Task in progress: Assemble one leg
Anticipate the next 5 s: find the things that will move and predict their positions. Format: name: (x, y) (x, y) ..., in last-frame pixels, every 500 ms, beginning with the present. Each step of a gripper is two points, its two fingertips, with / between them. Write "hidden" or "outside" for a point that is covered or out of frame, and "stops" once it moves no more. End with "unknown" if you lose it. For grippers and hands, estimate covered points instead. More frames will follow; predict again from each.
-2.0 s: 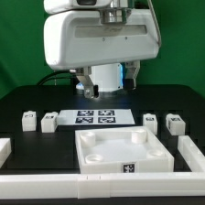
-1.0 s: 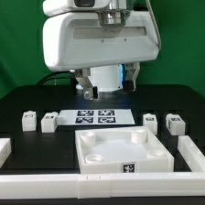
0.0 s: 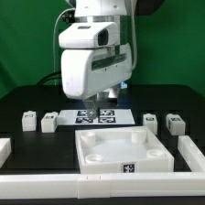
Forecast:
white square tabletop: (122, 151) (122, 151) (122, 151) (122, 151) (122, 151) (122, 150) (120, 148) (120, 148) (140, 152) (147, 153) (144, 155)
gripper: (95, 117)/(109, 108) (94, 125)/(98, 117) (103, 126)/(105, 119) (124, 133)/(118, 125) (112, 142)/(108, 132) (110, 138)/(108, 135) (109, 137)/(109, 136) (109, 137)/(109, 136) (129, 140)/(129, 139) (136, 142)/(136, 141) (131, 144)/(131, 144)

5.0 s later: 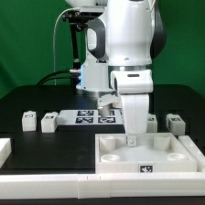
gripper: (131, 144)/(131, 144) (132, 146)/(130, 142) (133, 149)/(129, 139) (133, 146)/(131, 136) (139, 129)/(140, 122) (131, 129)/(145, 122) (140, 120)/(166, 116) (160, 116)/(188, 112) (156, 115)/(183, 112) (165, 111)/(192, 108) (165, 120)/(192, 118)

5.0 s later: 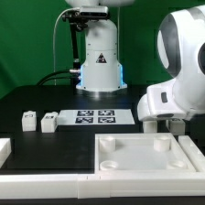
white table leg with tags: (176, 124) (176, 124) (175, 124) (175, 123) (175, 122) (173, 102) (175, 107) (172, 100) (167, 101) (168, 109) (177, 123)
gripper: (165, 120)/(192, 118) (163, 122)/(190, 120) (166, 125)/(185, 123) (169, 124)/(181, 123) (169, 121)/(181, 120) (167, 104)/(180, 103) (169, 108)/(182, 107) (165, 99)/(179, 97) (160, 99)/(174, 97) (161, 108)/(176, 106) (169, 121)/(185, 118)

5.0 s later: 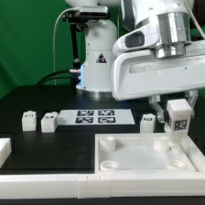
white table leg with tags: (177, 123) (185, 133) (185, 137) (181, 140) (177, 143) (174, 144) stops
gripper: (169, 121)/(185, 118) (176, 132)/(193, 129) (176, 136)/(193, 133) (169, 139)/(187, 136) (165, 142)/(182, 140) (164, 143)/(181, 141) (154, 145)/(191, 140) (154, 145)/(192, 140) (151, 142)/(189, 135) (155, 141)/(193, 133) (165, 139)/(182, 136)

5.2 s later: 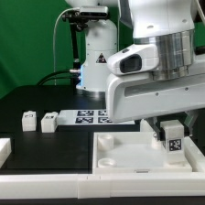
white square tabletop: (141, 156) (145, 157) (150, 157) stops
white table leg with tags: (173, 143) (177, 144) (181, 145) (183, 146) (185, 146) (186, 146) (185, 146) (184, 146) (182, 146) (181, 146) (184, 147)
gripper: (165, 139)/(182, 136) (166, 138)/(184, 137) (174, 137)/(188, 140) (174, 135)/(191, 142) (171, 135)/outside (165, 142)/outside (168, 145)/(199, 139) (175, 144)/(192, 141) (175, 142)/(193, 143) (179, 141)/(192, 145) (178, 139)/(196, 146)

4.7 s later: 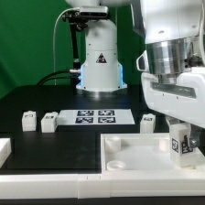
white table leg with tags: (182, 146) (185, 147) (186, 147) (186, 147) (187, 147) (186, 147) stops
gripper: (181, 141)/(191, 145) (174, 139)/(199, 147) (168, 142)/outside (170, 146)/outside (179, 144)/(196, 141) (179, 144)/(196, 142) (177, 142)/(194, 145) (181, 142)/(193, 146) (174, 140)/(203, 148) (171, 143)/outside (171, 145)/outside

